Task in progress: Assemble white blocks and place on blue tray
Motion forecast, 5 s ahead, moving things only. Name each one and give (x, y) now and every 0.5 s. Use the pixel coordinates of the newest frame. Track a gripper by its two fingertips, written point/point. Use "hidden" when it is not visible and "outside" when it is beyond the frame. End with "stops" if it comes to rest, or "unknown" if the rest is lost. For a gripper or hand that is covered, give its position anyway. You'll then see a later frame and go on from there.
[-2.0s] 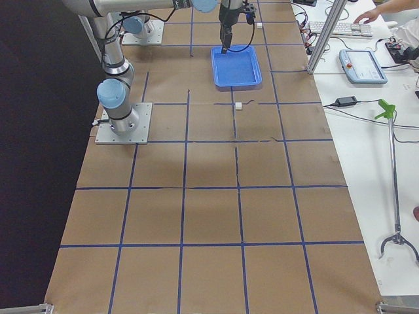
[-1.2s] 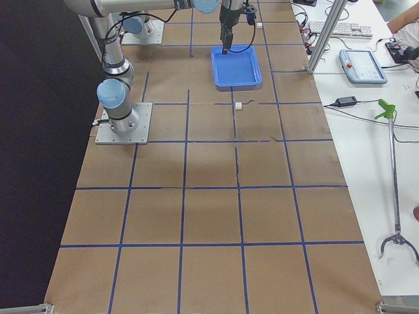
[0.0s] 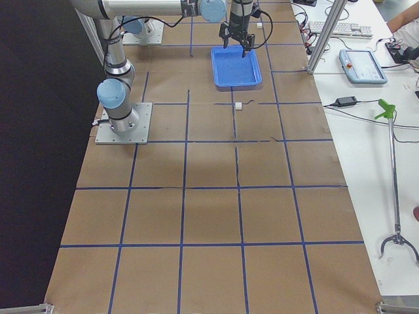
white block: (259, 26) hidden hidden hidden (259, 26) (259, 26) (259, 26) (259, 26) (260, 24) (257, 28) (252, 35)
robot's left gripper: outside outside outside outside/(239, 6) (254, 10)/(255, 17) (259, 16)/(260, 23) (261, 20)/(262, 27) (261, 24)/(261, 30) (261, 25)/(261, 28) (261, 24)/(259, 27) (254, 38)/(249, 40)
robot's right gripper: (226, 48)/(242, 57) (234, 59)/(254, 61) (239, 76)/(258, 76) (238, 85)/(256, 86) (236, 96)/(253, 96) (230, 101)/(247, 100) (229, 104)/(245, 103) (228, 104)/(244, 104) (228, 105)/(244, 104) (230, 105)/(242, 105) (234, 105)/(240, 105)

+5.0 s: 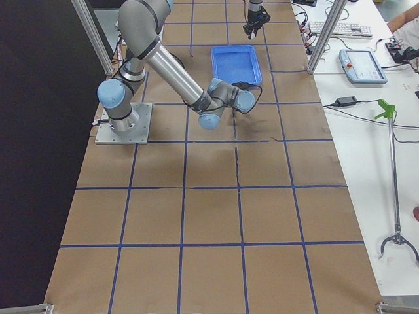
white block: hidden hidden hidden hidden (242, 84) (242, 78) (243, 67) (239, 68) (235, 69) (233, 69) (232, 68)
white block: (252, 35) (242, 50) (235, 60) hidden hidden hidden hidden hidden hidden hidden hidden
robot's left gripper: (254, 38)/(249, 40) (243, 56)/(238, 57) (236, 64)/(231, 64) (234, 66)/(229, 66) (236, 65)/(227, 66) (236, 46)/(223, 47) (226, 10)/(213, 12) outside/(213, 1) outside outside outside
robot's right gripper: (234, 105)/(240, 105) (241, 101)/(248, 101) (242, 92)/(248, 92) (240, 89)/(247, 90) (239, 84)/(245, 84) (241, 78)/(247, 78) (240, 65)/(246, 66) (238, 64)/(243, 65) (232, 68)/(238, 68) (229, 67)/(235, 67) (228, 67)/(234, 67)

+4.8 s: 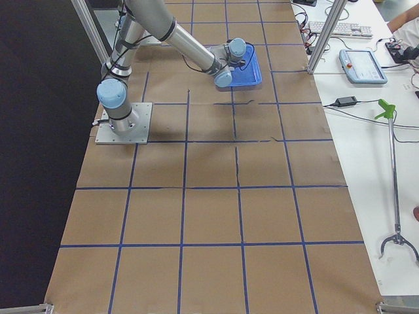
robot's right gripper: (229, 67)/(234, 67) (228, 66)/(233, 66) (227, 66)/(233, 66) (228, 65)/(233, 66) (228, 66)/(233, 66) (227, 65)/(234, 66) (228, 64)/(236, 65) (234, 59)/(250, 60) (237, 58)/(252, 64) (231, 56)/(243, 66) (224, 47)/(228, 60)

